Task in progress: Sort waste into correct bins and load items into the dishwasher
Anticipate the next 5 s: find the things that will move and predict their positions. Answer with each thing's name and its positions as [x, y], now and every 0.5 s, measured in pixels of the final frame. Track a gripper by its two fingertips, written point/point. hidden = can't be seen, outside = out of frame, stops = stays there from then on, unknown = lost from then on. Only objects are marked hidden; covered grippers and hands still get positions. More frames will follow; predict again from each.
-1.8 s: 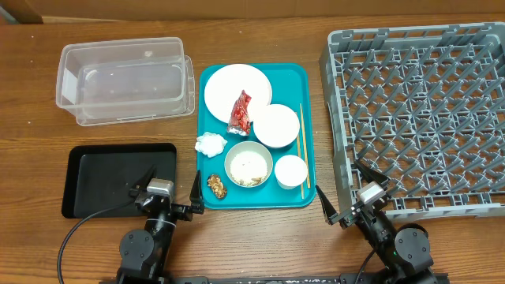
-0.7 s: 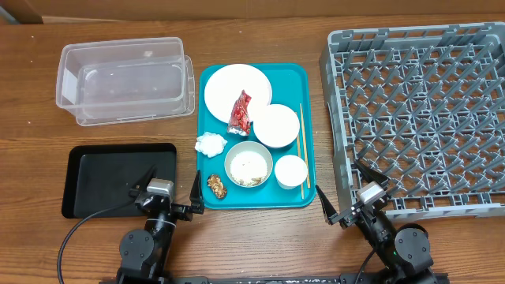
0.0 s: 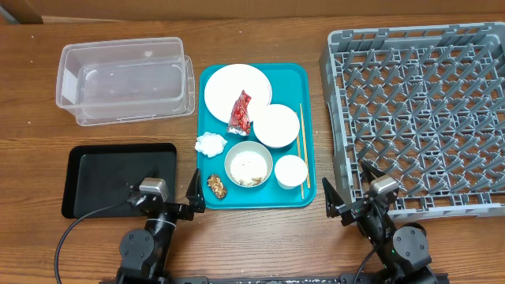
crumpled white napkin: [211, 144] [211, 144] [211, 144] [211, 144] [211, 144] hidden hidden hidden hidden [159, 93] [159, 96]
robot's left gripper: [158, 167]/[197, 170] [154, 171]/[194, 170] [170, 154]/[210, 153] [185, 137]/[223, 137] [199, 135]/[230, 138] [205, 147]/[227, 150] [215, 152]/[215, 152] [205, 96]/[206, 96] [152, 70]/[153, 70] [147, 77]/[169, 73] [221, 82]/[248, 84]
robot's right gripper: [325, 178]/[361, 163] [330, 156]/[371, 146] [322, 143]/[364, 136] [367, 130]/[409, 139] [375, 134]/[415, 148] stops

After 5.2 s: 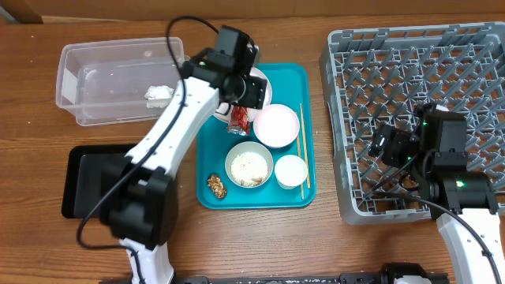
red foil wrapper: [240, 114] [240, 114] [240, 114] [243, 121] [204, 77] [157, 72] [161, 85] [153, 77] hidden [153, 77] [153, 77]
robot's left gripper: [237, 92]/[262, 96] [231, 108]/[255, 111] [231, 118]/[245, 120] [234, 121]/[234, 121] [189, 75]/[190, 75] [148, 77]/[148, 77] [140, 89]/[160, 84] [136, 97]/[160, 91] [192, 108]/[219, 108] [270, 131]/[297, 142] [278, 155]/[291, 161]
robot's right gripper: [375, 134]/[414, 148] [375, 134]/[414, 149] [375, 134]/[414, 148] [375, 134]/[414, 149] [375, 134]/[414, 149] [375, 134]/[414, 149] [375, 134]/[414, 149] [375, 134]/[414, 149] [375, 136]/[413, 149] [399, 140]/[436, 163] [400, 140]/[437, 164]

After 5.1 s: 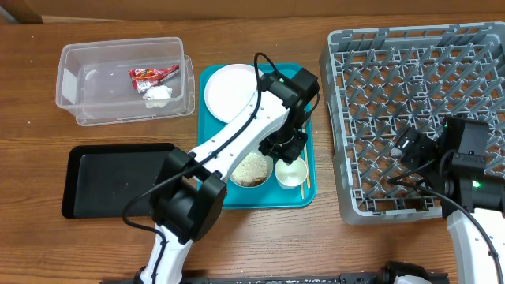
white cup: [290, 171] [290, 171] [290, 171] [291, 172] [292, 157] [293, 92] [314, 89] [330, 98] [337, 104] [340, 106] [336, 110]
robot's left gripper: [277, 158]/[290, 163] [278, 160]/[288, 164] [275, 164]/[285, 168] [276, 169]/[281, 171] [275, 163]/[275, 163] [273, 89]/[273, 89] [296, 87]/[296, 87] [313, 96]/[313, 96] [323, 103]/[323, 103] stops
robot's right gripper: [400, 140]/[437, 164] [400, 140]/[437, 164] [400, 140]/[437, 164] [400, 140]/[437, 163] [400, 140]/[437, 163] [372, 116]/[406, 126] [340, 129]/[350, 105] [343, 132]/[345, 104] [344, 124]/[349, 92] [345, 123]/[347, 98] [344, 120]/[346, 104]

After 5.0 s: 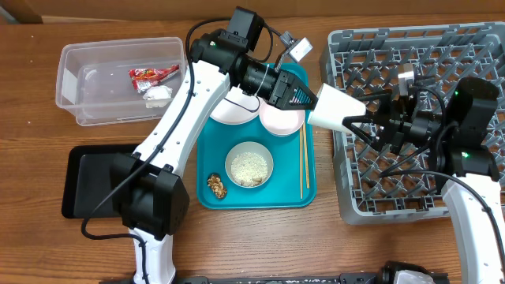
white cup: [336, 110] [343, 111] [402, 113] [462, 116] [486, 131] [480, 156] [475, 163] stops
robot's left gripper: [320, 104]/[321, 104] [315, 103]/[320, 105] [249, 115]/[265, 117] [179, 97]/[201, 96] [173, 97]/[196, 95] [173, 97]/[196, 95] [173, 97]/[197, 95] stops
robot's right gripper: [344, 120]/[346, 104] [342, 118]/[347, 107] [357, 116]/[373, 120] [455, 96]/[478, 111] outside [490, 141]/outside [482, 133]/outside [430, 87]/[454, 109] [311, 100]/[338, 100] [300, 115]/[320, 117] [300, 122]/[313, 124]

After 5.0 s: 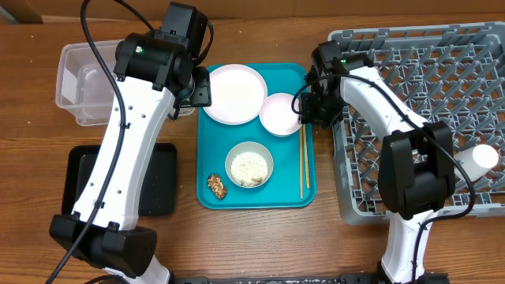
small pale pink bowl: [282, 114] [283, 119] [322, 80] hidden hidden hidden hidden hidden hidden [492, 66] [489, 66]
robot's right gripper: [300, 122]/[312, 124] [302, 125]/[303, 125] [336, 76]/[336, 76] [459, 33]/[459, 33] outside outside [502, 85]/[503, 85] [467, 85]/[493, 94] [445, 85]/[472, 98] [397, 135]/[405, 138] [377, 150]/[385, 153]

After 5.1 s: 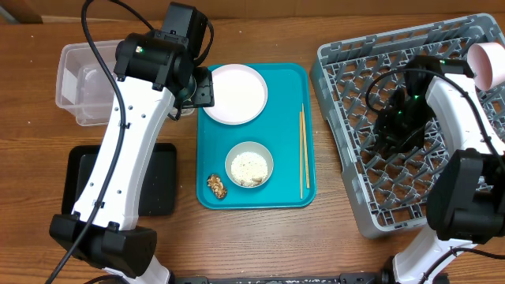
small pale pink bowl: [488, 65] [488, 65] [488, 65] [489, 66] [490, 70] [492, 76] [496, 82] stops
robot's left gripper: [173, 100]/[203, 97] [173, 100]/[203, 97] [173, 100]/[203, 97] [173, 100]/[203, 97] [173, 100]/[203, 97] [173, 100]/[203, 97] [173, 101]/[203, 98] [170, 100]/[206, 96] [146, 103]/[183, 94] stops
robot's right gripper: [375, 150]/[383, 153] [374, 151]/[382, 154] [371, 152]/[379, 156] [369, 153]/[376, 156] [362, 153]/[370, 156] [352, 147]/[361, 150] [349, 147]/[361, 152] [329, 107]/[349, 109] [296, 144]/[315, 143] [296, 158]/[313, 157] [290, 161]/[305, 160]

